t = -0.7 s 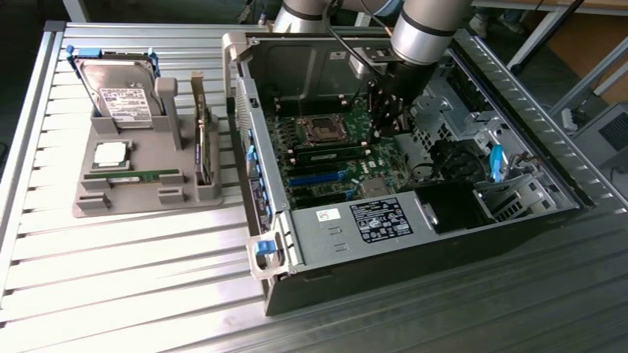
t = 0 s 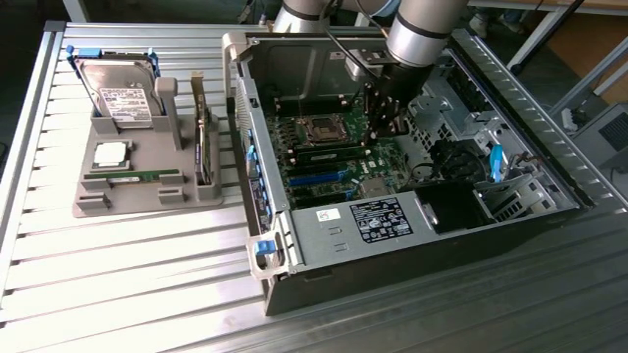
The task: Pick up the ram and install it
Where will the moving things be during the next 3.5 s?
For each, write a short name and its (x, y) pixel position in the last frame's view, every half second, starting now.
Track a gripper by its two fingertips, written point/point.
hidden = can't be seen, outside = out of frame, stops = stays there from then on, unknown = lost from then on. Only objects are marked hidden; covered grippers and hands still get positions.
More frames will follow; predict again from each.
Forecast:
gripper: (371, 143)/(371, 143) (370, 145)/(370, 145) (370, 145)/(370, 145) (363, 143)/(363, 143) (351, 145)/(351, 145) (336, 146)/(336, 146) (321, 149)/(321, 149) (311, 153)/(311, 153)

